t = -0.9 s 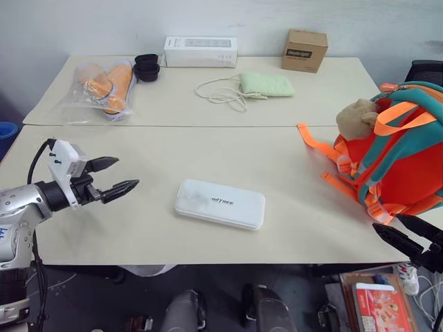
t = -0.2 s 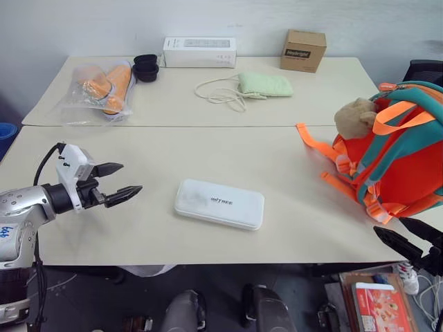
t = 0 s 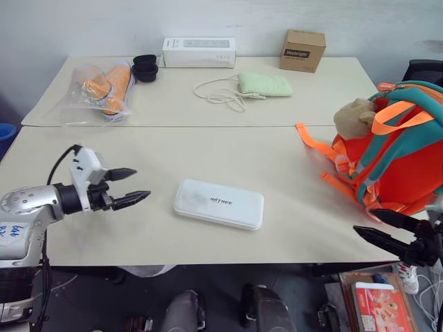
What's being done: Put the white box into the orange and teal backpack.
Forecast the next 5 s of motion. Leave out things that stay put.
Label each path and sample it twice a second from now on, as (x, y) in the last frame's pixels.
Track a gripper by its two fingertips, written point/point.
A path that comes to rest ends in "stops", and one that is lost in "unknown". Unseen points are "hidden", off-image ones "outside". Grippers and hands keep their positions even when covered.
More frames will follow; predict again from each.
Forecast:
white box: (219, 204) (224, 205) (229, 207) (232, 207) (232, 207) (227, 203) (221, 197) (226, 175) (228, 146) (222, 131) (185, 106)
orange and teal backpack: (400, 149) (400, 149) (400, 149) (400, 149) (400, 149) (400, 149) (400, 149) (400, 149) (400, 149) (398, 143) (372, 142)
beige plush zipper charm: (356, 119) (356, 119) (356, 119) (356, 119) (356, 119) (356, 119) (356, 119) (356, 119) (356, 119) (356, 111) (310, 117)
left gripper: (151, 192)/(137, 171) (165, 199)/(156, 184) (179, 205)/(175, 197) (180, 207)/(178, 203) (187, 206)/(183, 206) (199, 200)/(195, 203) (210, 194)/(205, 199) (212, 174)/(208, 178) (211, 148)/(207, 153) (207, 134)/(202, 139) (175, 111)/(172, 117)
right gripper: (353, 226)/(368, 210) (323, 219)/(333, 208) (293, 211)/(297, 205) (276, 208)/(277, 205) (275, 210)/(276, 207) (270, 210)/(271, 206) (264, 210)/(265, 206) (305, 207)/(310, 200) (351, 169)/(375, 169) (352, 149)/(380, 155) (303, 156)/(330, 148)

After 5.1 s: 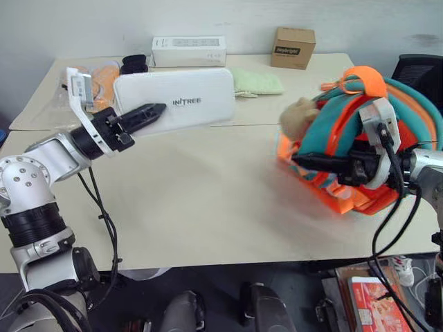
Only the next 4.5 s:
white box: (176, 100) (193, 98) (234, 114) (246, 130) hidden hidden hidden hidden hidden hidden
orange and teal backpack: (365, 142) (323, 156) (329, 159) (330, 156) (328, 153) (325, 158) (324, 158) (324, 154) (315, 153) (306, 150)
beige plush zipper charm: (299, 119) (280, 160) (290, 161) (290, 166) (280, 166) (275, 162) (280, 160) (279, 145) (230, 129) (215, 161)
left gripper: (167, 106)/(164, 112) (179, 104)/(175, 111) (215, 124)/(210, 127) (234, 138)/(230, 137) (294, 160)/(291, 151) (236, 156)/(234, 120) (287, 183)/(278, 140) (273, 157)/(269, 142) (224, 137)/(221, 125) (211, 164)/(209, 157)
right gripper: (291, 158)/(318, 147) (311, 210)/(332, 181) (312, 210)/(334, 183) (305, 205)/(327, 180) (294, 202)/(313, 181) (291, 205)/(309, 187) (289, 206)/(306, 187) (290, 202)/(307, 184) (304, 198)/(320, 183) (307, 193)/(324, 180)

